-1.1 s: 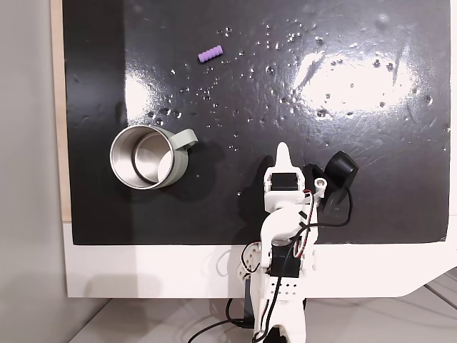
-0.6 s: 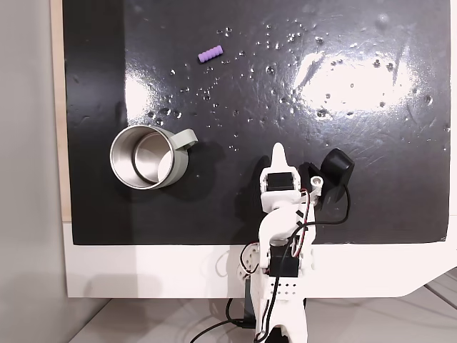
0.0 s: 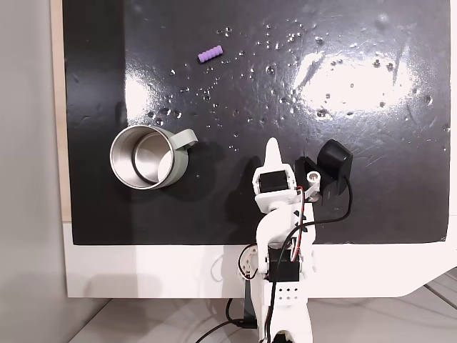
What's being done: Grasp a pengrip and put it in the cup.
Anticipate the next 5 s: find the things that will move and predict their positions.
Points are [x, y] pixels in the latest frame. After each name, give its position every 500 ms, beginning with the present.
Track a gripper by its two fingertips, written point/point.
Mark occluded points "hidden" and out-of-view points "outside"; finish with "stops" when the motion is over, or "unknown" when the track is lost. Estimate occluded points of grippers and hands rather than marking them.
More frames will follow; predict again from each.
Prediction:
gripper: [276, 140]/[276, 140] [268, 110]/[268, 110] [248, 74]/[248, 74] [221, 55]/[221, 55] [215, 44]/[208, 27] [216, 49]/[207, 20] [218, 54]/[209, 27] [218, 55]/[214, 43] [216, 53]/[216, 53] [207, 38]/[206, 37] [150, 87]/[150, 86]

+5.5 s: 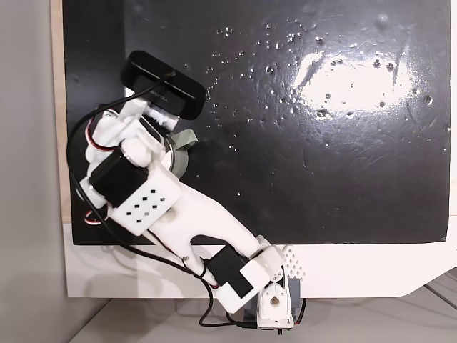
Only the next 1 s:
gripper: [138, 136]/[137, 135] [138, 153]/[136, 152] [138, 153]/[106, 142]

